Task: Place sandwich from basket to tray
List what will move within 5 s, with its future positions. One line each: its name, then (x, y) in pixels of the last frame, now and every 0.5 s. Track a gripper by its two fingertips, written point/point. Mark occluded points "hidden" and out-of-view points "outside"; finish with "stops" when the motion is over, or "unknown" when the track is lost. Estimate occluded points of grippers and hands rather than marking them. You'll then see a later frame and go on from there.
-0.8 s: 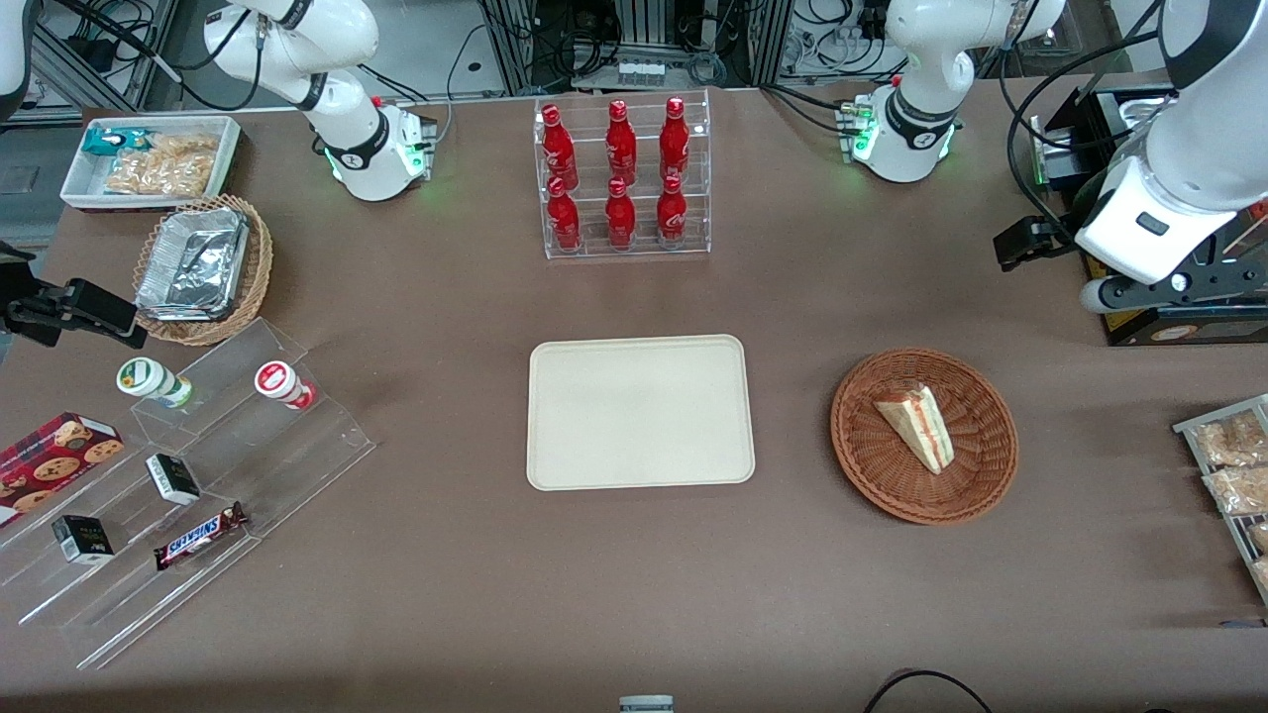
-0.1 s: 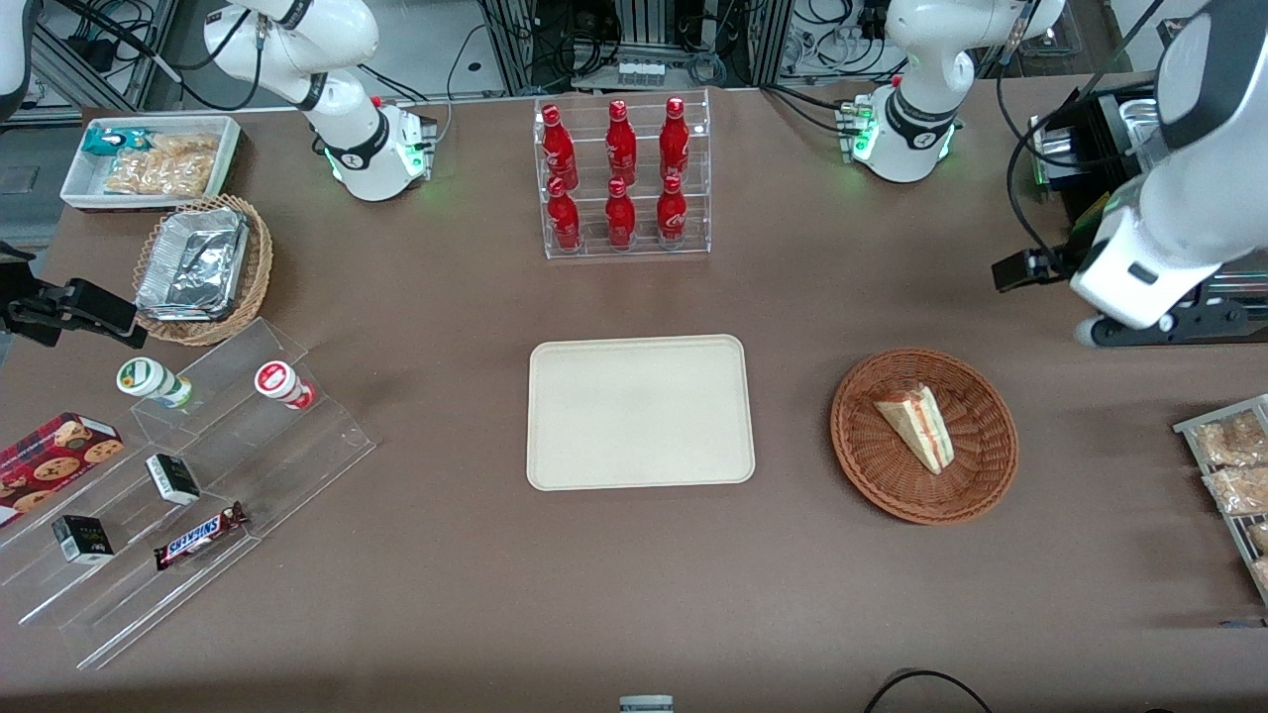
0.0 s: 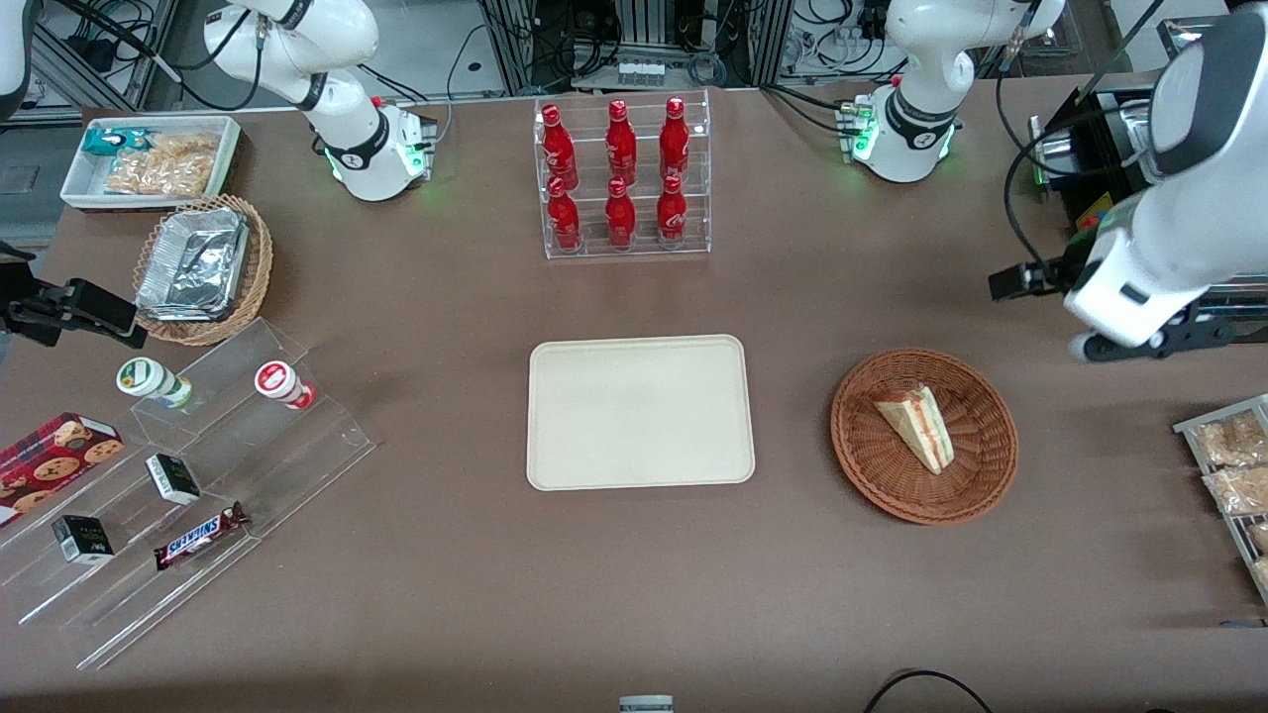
triangular sandwich: (917, 426) (917, 426) (917, 426) (917, 426) (916, 427) (915, 428) (917, 434) (886, 434) (790, 430) (673, 430) (663, 435)
gripper: (999, 294)/(1076, 282) (943, 393)/(1000, 369) (911, 415)/(956, 384) (902, 422)/(944, 390) (900, 429)/(939, 394) (895, 428)/(918, 406) (905, 424)/(912, 417) (919, 430)/(928, 423) (752, 393)/(761, 390) (661, 404)/(670, 402) (648, 412)/(656, 409)

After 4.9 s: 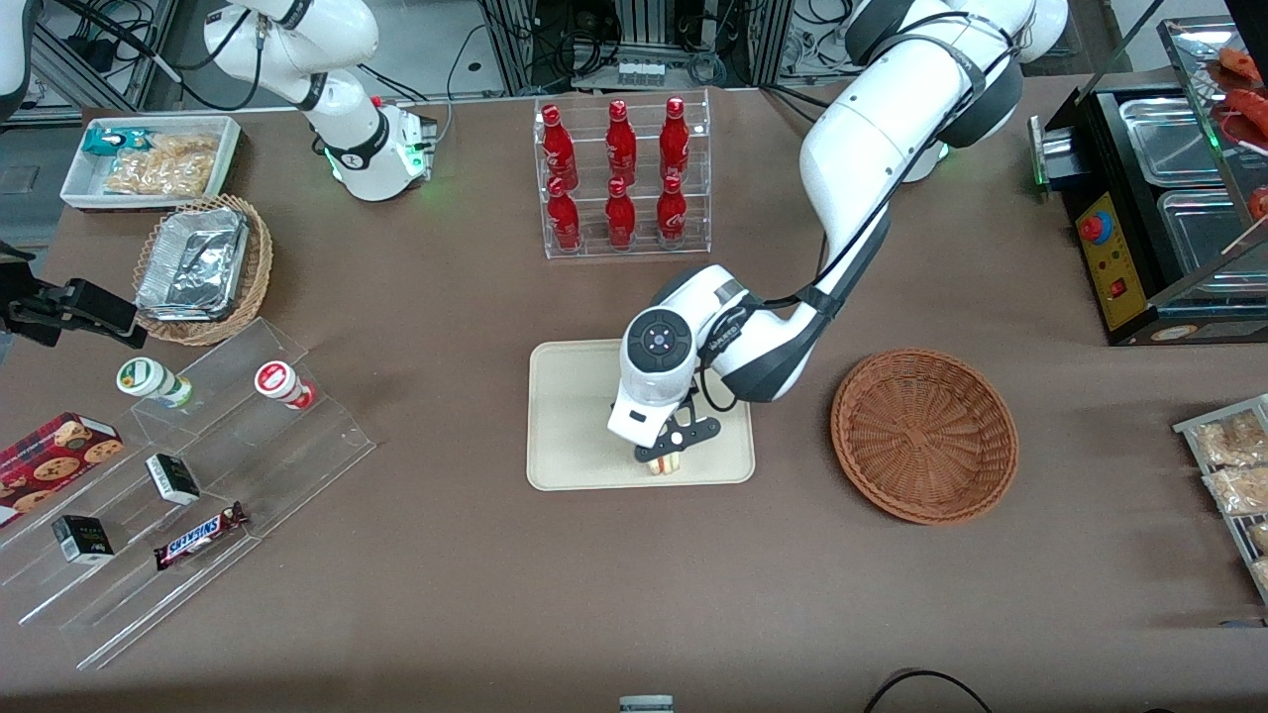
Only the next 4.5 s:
triangular sandwich: (664, 438) (658, 427) (653, 416) stops
gripper: (650, 413)/(659, 410) (654, 410)/(665, 406) (645, 398)/(659, 395) (628, 400)/(670, 390) (624, 414)/(677, 400) (698, 424)/(761, 403) (896, 381)/(968, 362) (1018, 328)/(1097, 312) (1032, 296)/(1115, 278) (1040, 260)/(1125, 248)

